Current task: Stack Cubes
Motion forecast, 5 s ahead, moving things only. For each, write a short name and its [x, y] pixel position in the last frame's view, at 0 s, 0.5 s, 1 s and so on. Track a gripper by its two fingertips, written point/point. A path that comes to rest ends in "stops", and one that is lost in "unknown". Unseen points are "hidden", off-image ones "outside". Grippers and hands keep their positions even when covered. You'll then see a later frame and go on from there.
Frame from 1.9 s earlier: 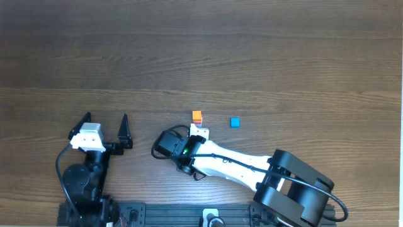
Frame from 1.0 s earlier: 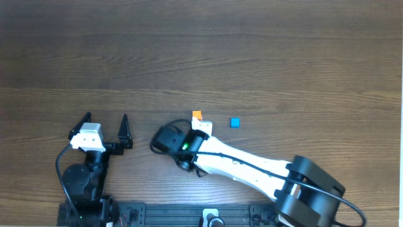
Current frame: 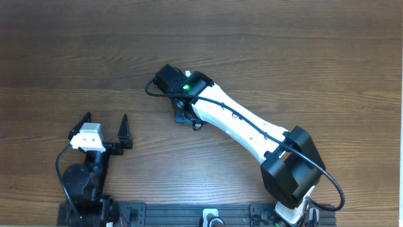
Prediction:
robot's right gripper: [194, 116]/[199, 116] [194, 113]/[199, 113] [195, 116]/[200, 116] [196, 117]/[200, 117] [195, 116]/[199, 116] [194, 116]/[199, 116] [182, 117]/[211, 117] [187, 87]/[220, 86] [222, 101]/[252, 103] [219, 121]/[246, 122] [225, 121]/[240, 122]

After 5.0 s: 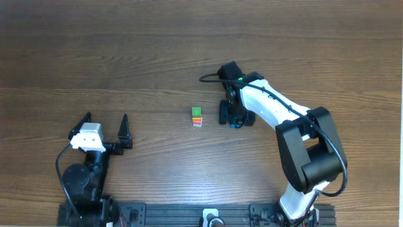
robot's right gripper: [225, 121]/[240, 122] [229, 123]/[243, 124] [229, 122]/[240, 122] [231, 122]/[237, 122] [233, 123]/[237, 123] [212, 90]/[217, 90] [194, 111]/[199, 110] [196, 109]/[201, 108] stops

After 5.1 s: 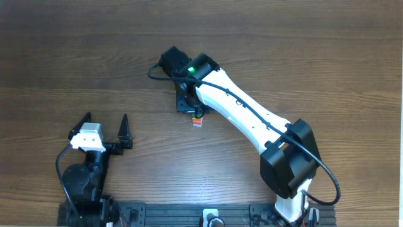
robot's right gripper: [194, 108]/[199, 108] [194, 108]/[199, 108] [186, 109]/[206, 108] [186, 92]/[217, 90] [266, 49]/[303, 53] [296, 81]/[333, 92] [288, 109]/[321, 116] [280, 116]/[313, 120] stops

